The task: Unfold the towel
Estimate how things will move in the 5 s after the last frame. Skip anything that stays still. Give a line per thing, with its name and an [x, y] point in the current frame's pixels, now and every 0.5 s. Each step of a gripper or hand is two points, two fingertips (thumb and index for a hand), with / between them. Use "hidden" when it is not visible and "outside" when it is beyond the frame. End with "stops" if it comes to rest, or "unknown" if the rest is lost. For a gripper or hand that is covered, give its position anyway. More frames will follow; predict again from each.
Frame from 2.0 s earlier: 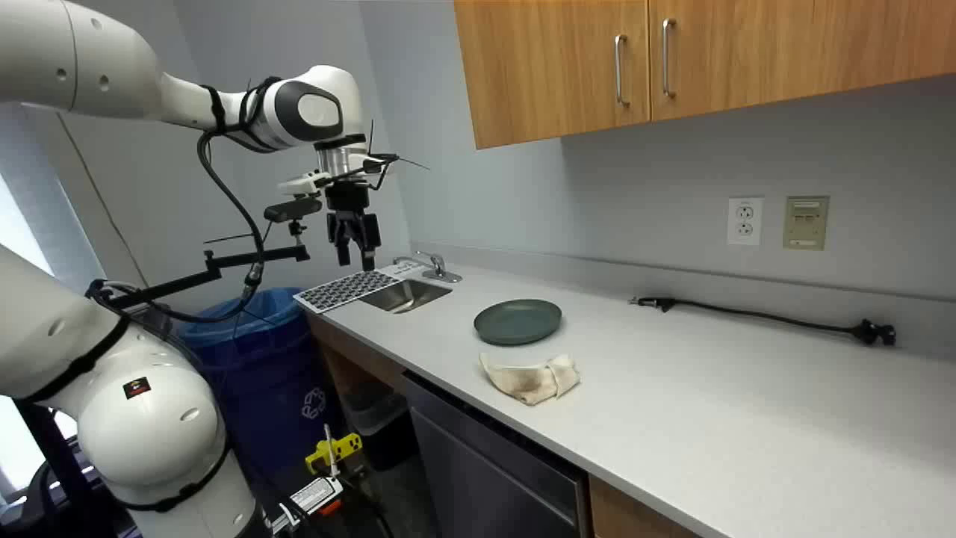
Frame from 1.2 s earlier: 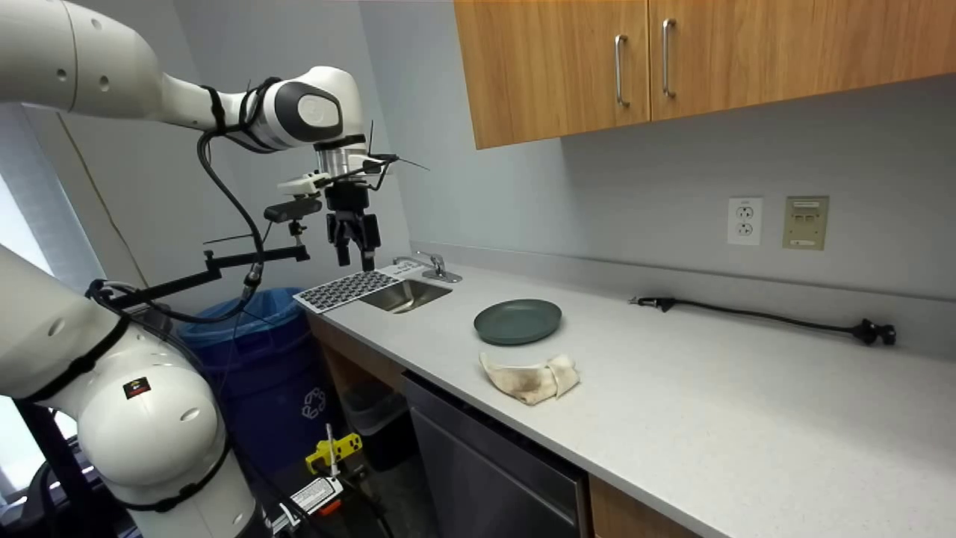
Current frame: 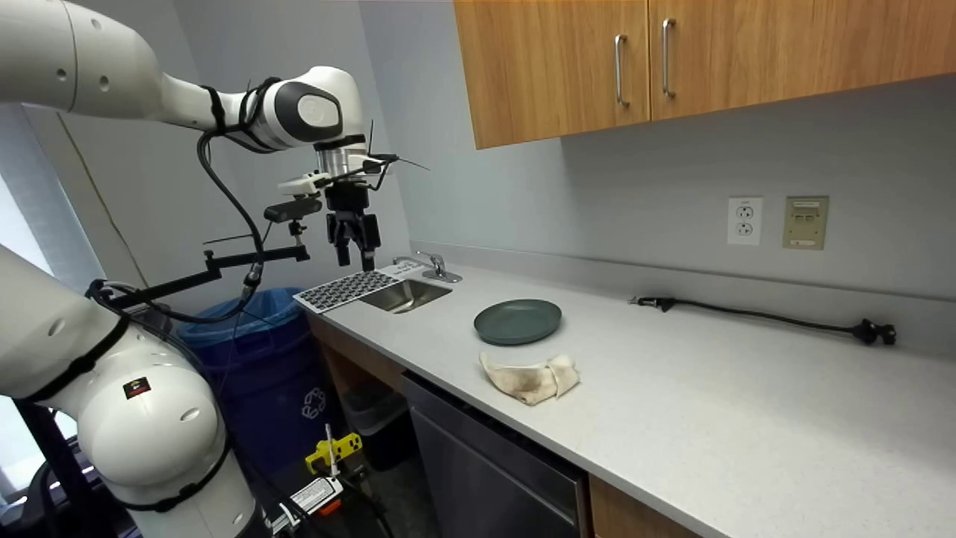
gripper: [369, 269]/[347, 265] [369, 269]/[347, 265] [375, 270]/[353, 265] [384, 276]/[362, 270] [390, 279]/[369, 274] [434, 288]/[418, 282] [462, 307]/[448, 296] [460, 309]/[447, 298] [470, 336]/[470, 316] [498, 348]/[507, 323] [520, 359]/[535, 332]

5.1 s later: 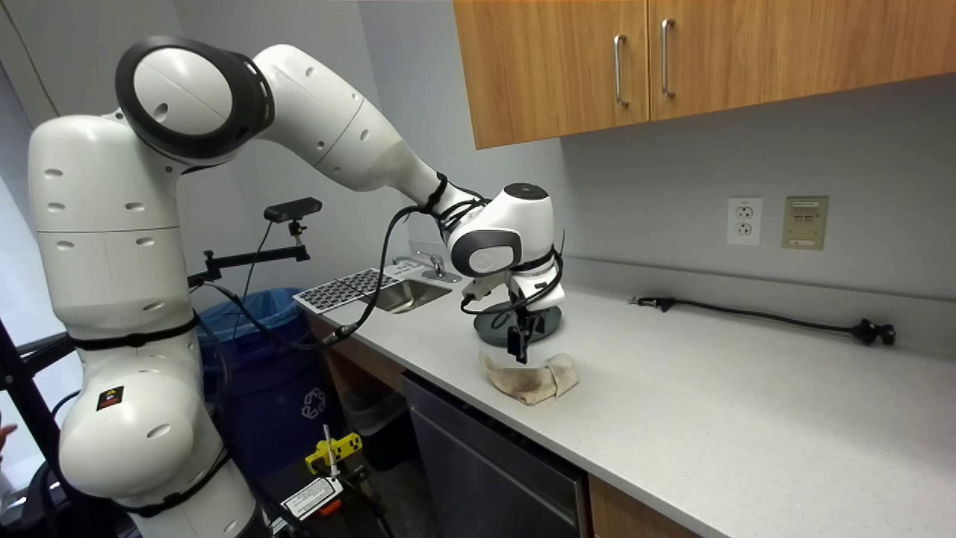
human hand: [0, 430]/[16, 427] [8, 401]/[54, 388] [15, 414]/[63, 409] [13, 419]/[59, 422] [10, 421]/[52, 429] [7, 419]/[39, 429] [4, 416]/[31, 426] [5, 416]/[32, 426] [6, 407]/[44, 413] outside outside
gripper: [523, 361]/[540, 334] [522, 362]/[539, 335] [534, 378]/[553, 350] [551, 378]/[573, 350] [556, 380]/[581, 353] [556, 384]/[583, 358] [552, 387]/[581, 362] [551, 387]/[579, 362] [559, 387]/[584, 364] [569, 378]/[584, 363] [577, 368]/[577, 367]

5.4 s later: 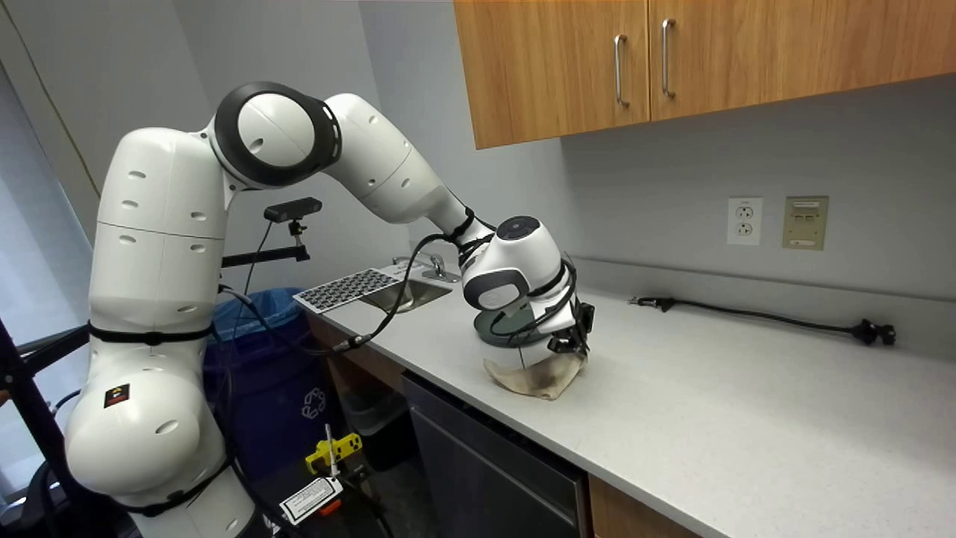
stained beige towel: [539, 375] [574, 351] [608, 328] [618, 322] [616, 328] [610, 325] [601, 317] [598, 328] [602, 375] [598, 395] [592, 403]
gripper: [583, 352]/[584, 351] [598, 295]/[599, 294] [606, 256]/[606, 255] [604, 242]/[605, 242] [602, 254]/[602, 253] [589, 239]/[589, 238] [583, 228]/[582, 227] [589, 250]/[589, 249] [603, 326]/[603, 325] [566, 396]/[566, 396] [535, 440]/[542, 430]

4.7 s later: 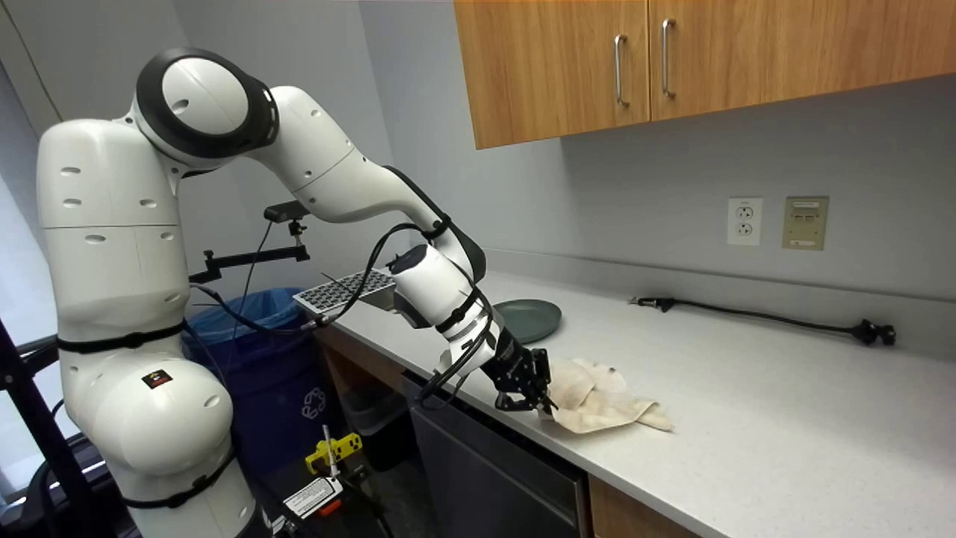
stained beige towel: [596, 399] [590, 405] [584, 410] [578, 415] stops
human hand: outside outside outside outside outside outside [4, 396]/[42, 403] outside outside outside [24, 384]/[73, 384]
gripper: [552, 411]/[552, 410] [535, 463]/[547, 445] [519, 494]/[546, 457] [491, 479]/[518, 444] [517, 412]/[539, 379] [543, 381]/[562, 347] [543, 384]/[562, 353] [554, 390]/[574, 363] [556, 391]/[575, 367] [558, 397]/[577, 373] [566, 391]/[576, 379]

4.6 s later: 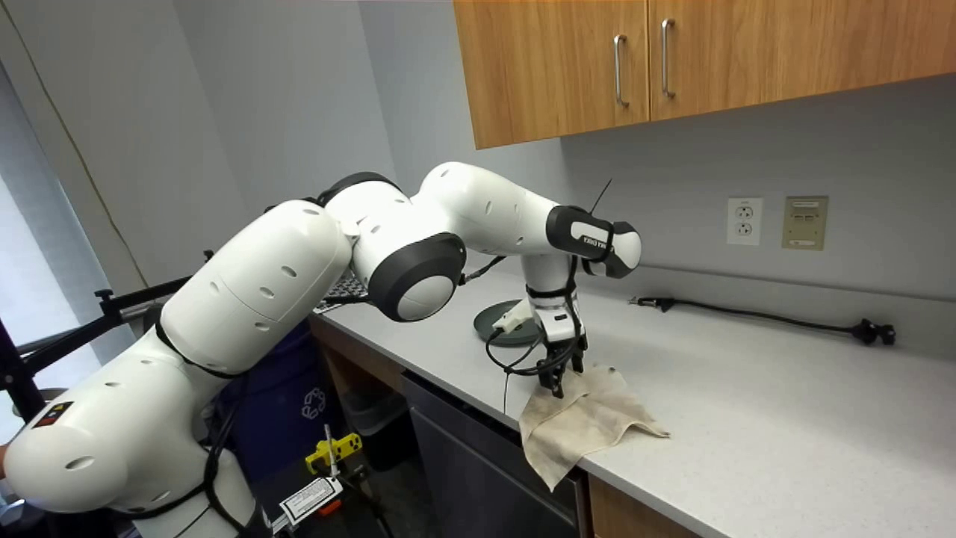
stained beige towel: [578, 417] [577, 416] [576, 410] [575, 405] [567, 403] [561, 403] stops
human hand: outside [24, 384]/[73, 384] [16, 366]/[59, 369] [8, 347]/[43, 353] [4, 334]/[37, 343] [4, 335]/[37, 344] [4, 338]/[37, 347] [4, 339]/[36, 347] outside outside outside
gripper: [559, 397]/[578, 374] [567, 389]/[574, 380] [566, 370]/[566, 369] [545, 356]/[545, 355] [510, 363]/[511, 363] [493, 366]/[501, 353] [494, 372]/[508, 351] [509, 383]/[518, 370] [506, 377]/[506, 376] [493, 380]/[493, 380] [482, 389]/[483, 388]

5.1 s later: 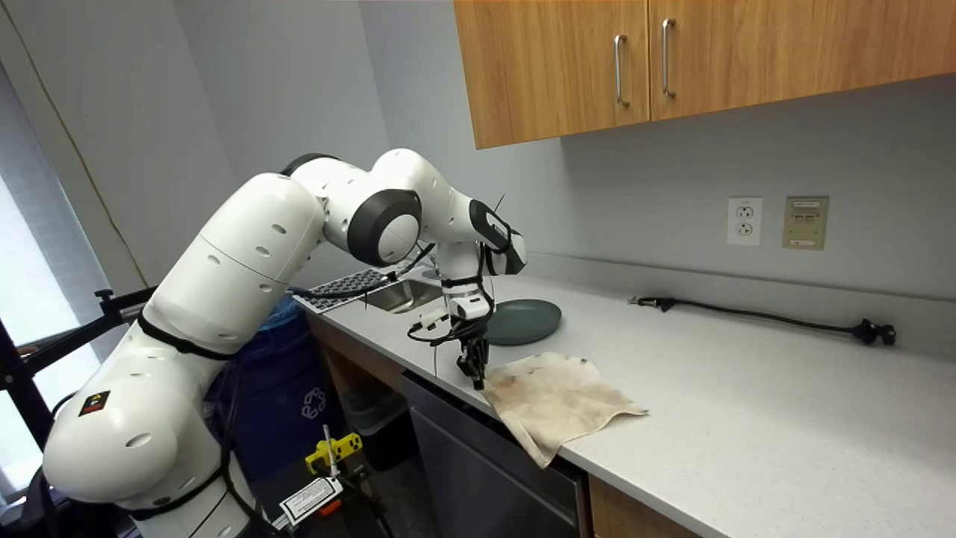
gripper: [480, 389]/[481, 387] [466, 390]/[476, 378] [467, 389]/[480, 371] [494, 387]/[503, 368] [522, 389]/[527, 377] [540, 376]/[540, 375] [550, 369]/[550, 369] [551, 371]/[551, 371] [558, 371]/[558, 371] [578, 366]/[578, 366] [601, 358]/[601, 358]

